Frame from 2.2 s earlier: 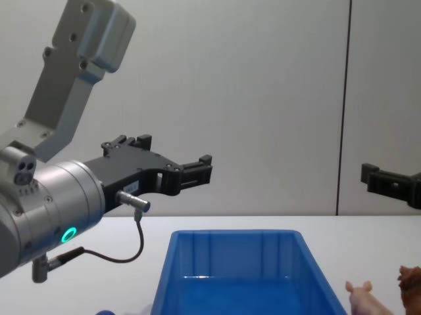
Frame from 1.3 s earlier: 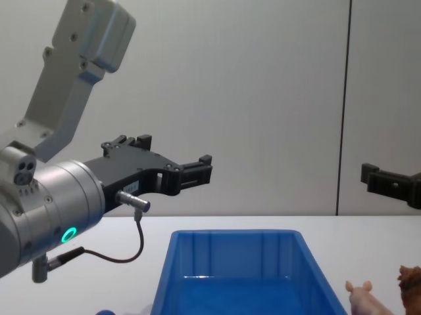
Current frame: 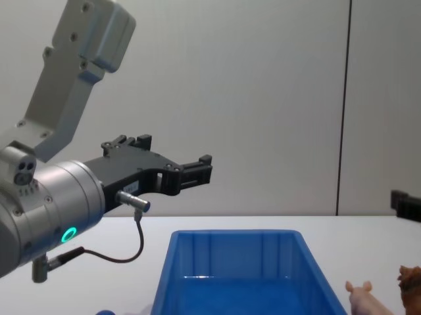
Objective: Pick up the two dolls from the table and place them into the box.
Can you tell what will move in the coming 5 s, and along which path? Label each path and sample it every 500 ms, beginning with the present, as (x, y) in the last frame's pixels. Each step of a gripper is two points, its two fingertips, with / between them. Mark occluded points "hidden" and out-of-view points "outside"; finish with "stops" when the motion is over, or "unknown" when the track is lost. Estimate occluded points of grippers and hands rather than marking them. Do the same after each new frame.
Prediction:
brown toy lion: (414, 297) (414, 297) (414, 297) (414, 297) (413, 294) (398, 273) (366, 229) (291, 263) (251, 301) (245, 307) (245, 307)
right gripper: (396, 201)/(420, 191) (411, 245)/(420, 234) (417, 288)/(420, 276) (416, 310)/(420, 297) outside (402, 295)/(413, 290) (365, 249)/(393, 244) (296, 239)/(326, 231) (264, 245)/(310, 231) (289, 234)/(348, 220) (338, 244)/(403, 230)

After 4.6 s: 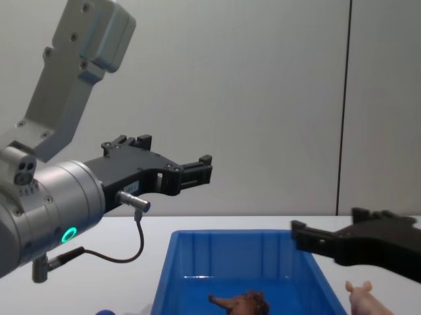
brown toy lion: (245, 307) (245, 307) (245, 307) (245, 307) (245, 307) (245, 307) (245, 307) (245, 307) (232, 307) (221, 306) (219, 306)
pink toy pig: (370, 306) (370, 306) (370, 306) (370, 306) (370, 306) (370, 305) (380, 274) (343, 236) (306, 258) (275, 297) (264, 307)
right gripper: (296, 231)/(357, 217) (349, 247)/(414, 233) (363, 287)/(420, 274) (409, 305)/(420, 292) (398, 311)/(414, 304) (373, 314)/(405, 314) (368, 295)/(400, 289) (333, 255)/(366, 250) (297, 239)/(336, 230) (289, 233)/(341, 221) (319, 221)/(381, 210)

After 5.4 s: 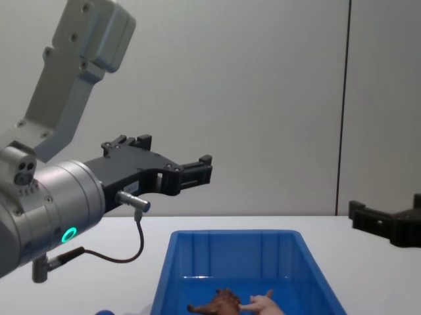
rounded blue toy: (105, 314) (105, 314) (105, 314) (105, 314) (105, 314) (105, 314) (106, 314) (107, 314) (110, 310) (118, 291) (151, 217)
left gripper: (146, 142)/(207, 167) (143, 146)/(204, 171) (116, 172)/(177, 197) (92, 202)/(153, 227) (82, 243)/(140, 269) (76, 270)/(131, 295) (85, 286)/(128, 302) (95, 302)/(126, 309) (103, 308)/(124, 309) (110, 271)/(128, 276) (141, 199)/(157, 204)
right gripper: (354, 211)/(419, 202) (370, 208)/(420, 200) (373, 207)/(420, 199) stops

